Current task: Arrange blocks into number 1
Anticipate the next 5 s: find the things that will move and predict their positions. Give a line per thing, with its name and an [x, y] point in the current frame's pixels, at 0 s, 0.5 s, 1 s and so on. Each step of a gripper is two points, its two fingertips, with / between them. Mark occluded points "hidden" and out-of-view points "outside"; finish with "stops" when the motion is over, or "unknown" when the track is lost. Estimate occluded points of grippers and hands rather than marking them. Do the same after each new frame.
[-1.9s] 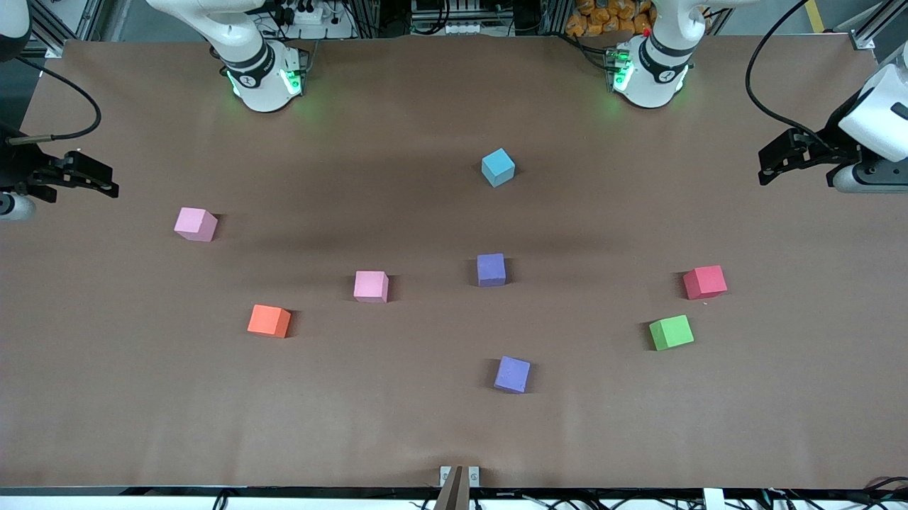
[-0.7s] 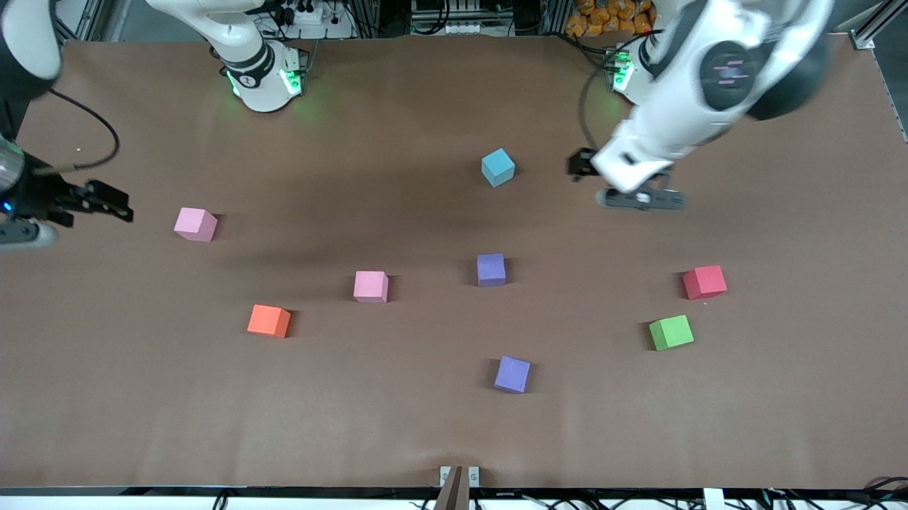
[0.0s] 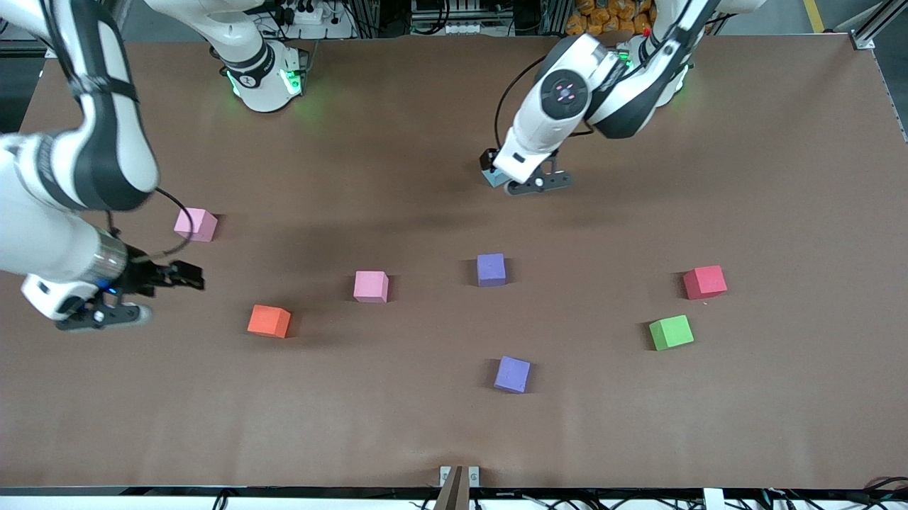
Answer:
cyan block: [498, 167] [498, 167] [498, 167] [498, 167] [493, 165] hidden hidden hidden hidden [468, 150] [468, 150]
orange block: [270, 322] [270, 322] [270, 322] [270, 322] [271, 322] [272, 322] [269, 311] [269, 289] [274, 265] [348, 227] [420, 206]
robot's left gripper: [492, 170]/[530, 163] [480, 178]/[513, 166] [487, 177]/[518, 164] [485, 180]/[516, 166] [485, 173]/[504, 165] [469, 162]/[489, 158] [461, 153]/[481, 153] [453, 155]/[482, 153] [456, 172]/[491, 163] [509, 228]/[548, 217] [532, 262]/[571, 256]
robot's right gripper: [153, 291]/[199, 285] [212, 316]/[253, 318] [234, 314]/[272, 321] [242, 317]/[277, 325] [247, 321]/[282, 328] [252, 322]/[283, 329] [254, 323]/[278, 329] [243, 310]/[269, 315] [260, 270]/[286, 275] [340, 231]/[366, 234] [418, 207]/[443, 208]

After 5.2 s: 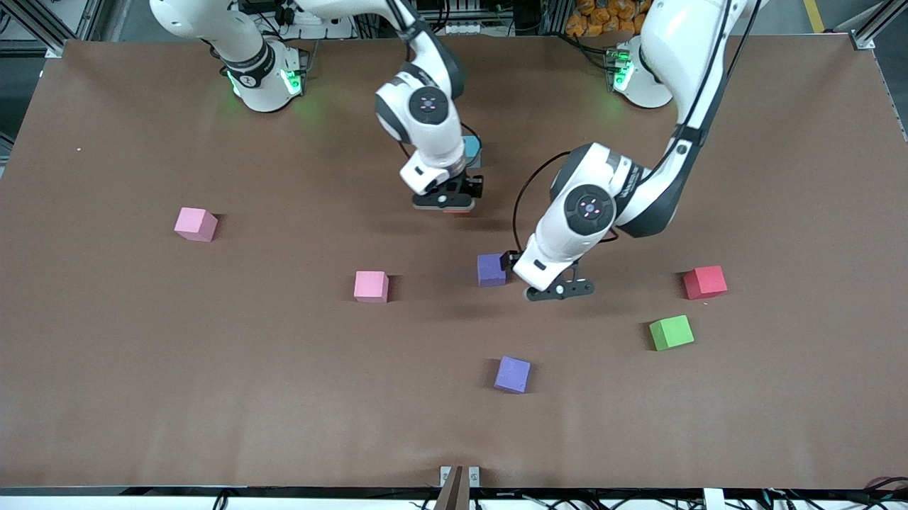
orange block: [455, 197] [470, 183] [471, 175] [469, 172] [468, 171] [468, 171] [468, 171] hidden hidden hidden hidden
robot's left gripper: [511, 269]/[550, 265] [496, 266]/[535, 262] [479, 263]/[516, 258] [478, 267]/[514, 260] [476, 271]/[511, 265] [477, 273]/[508, 267] [463, 254]/[485, 251] [451, 213]/[472, 211] [455, 200]/[475, 199] stops
robot's right gripper: [444, 201]/[469, 202] [458, 187]/[482, 186] [458, 178]/[481, 177] [454, 174]/[484, 173] [445, 171]/[481, 172] [389, 196]/[426, 201] [340, 241]/[375, 250] [342, 273]/[379, 282] [345, 287]/[381, 294] [347, 287]/[383, 293] [355, 286]/[391, 290]

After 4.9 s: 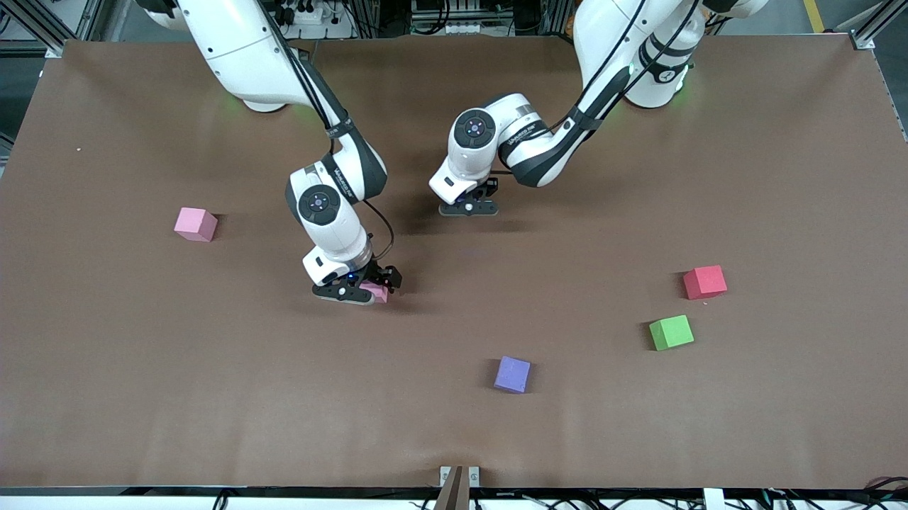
pink block: [372, 286] [372, 289] [377, 286] [407, 264] [451, 239] [467, 230] [465, 222] stops
robot's left gripper: [454, 197]/[474, 197] [446, 195]/[479, 194] [470, 218]/[508, 211] [537, 280]/[576, 266] [562, 323]/[599, 307] [561, 351]/[604, 355] [538, 361]/[579, 374] [521, 370]/[561, 384] [507, 373]/[547, 388] [494, 370]/[532, 385] [490, 367]/[527, 382]
robot's right gripper: [354, 285]/[390, 290] [359, 287]/[385, 291] [360, 290]/[385, 293] [392, 263]/[419, 265] [440, 237]/[467, 237] [454, 230]/[480, 231] [452, 221]/[477, 222] [452, 217]/[480, 217] [438, 213]/[477, 214] [357, 226]/[396, 235] [262, 265]/[301, 275]

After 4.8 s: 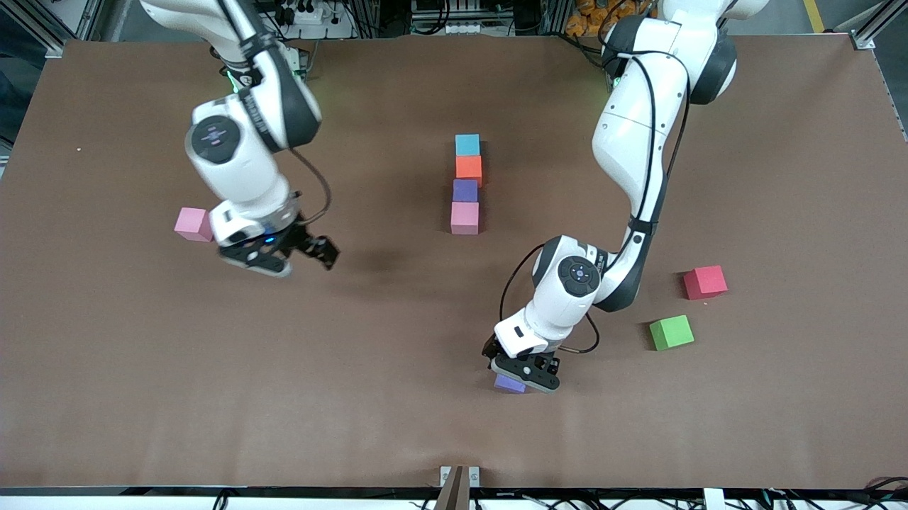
purple block: [512, 375] [514, 365] [515, 354] [516, 344] [496, 320] [475, 297] [467, 276] [463, 260] [462, 250] stops
robot's left gripper: [491, 367]/[528, 383] [488, 369]/[520, 381] [493, 368]/[517, 377] [503, 340]/[528, 345] [482, 315]/[507, 316] [459, 294]/[483, 291] [449, 266]/[472, 263] [448, 258]/[471, 256] [446, 246]/[469, 247] [448, 252]/[471, 254] [447, 256]/[470, 258]
robot's right gripper: [291, 255]/[329, 266] [208, 276]/[249, 284] [169, 256]/[214, 265] [145, 239]/[194, 248] [116, 222]/[169, 231] [84, 220]/[141, 224] [67, 217]/[125, 222] [51, 206]/[111, 210] [42, 204]/[103, 208] [33, 200]/[95, 203] [23, 199]/[86, 202]

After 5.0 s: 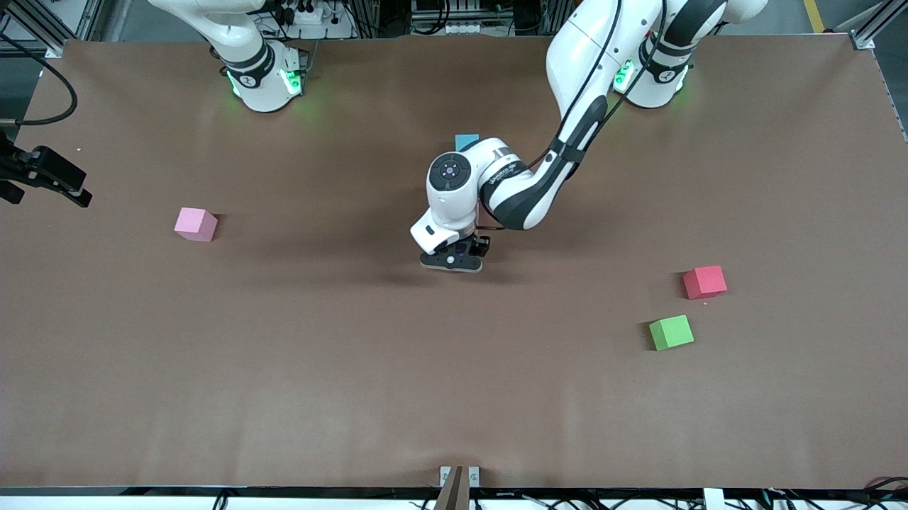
robot's left gripper: [447, 256]/[470, 258] [442, 248]/[465, 250] [444, 246]/[466, 249] [445, 248]/[467, 250] [445, 248]/[467, 250] [444, 245]/[479, 248] [446, 247]/[485, 247] [511, 258]/[557, 248] [631, 268]/[682, 255] [727, 225]/[783, 216] [737, 215]/[792, 207]

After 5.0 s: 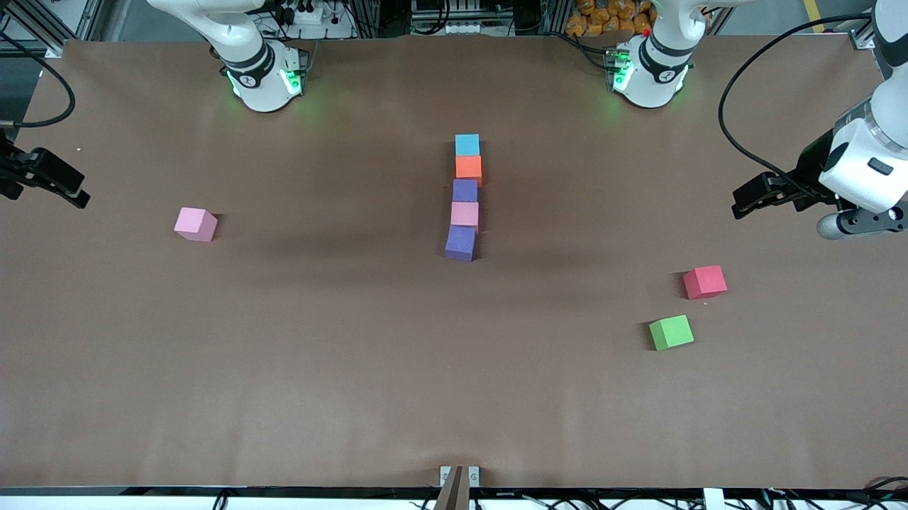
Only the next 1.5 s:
robot's left gripper: [737, 215]/[793, 207] [748, 215]/[805, 207] [762, 215]/[823, 210] [757, 214]/[820, 209]

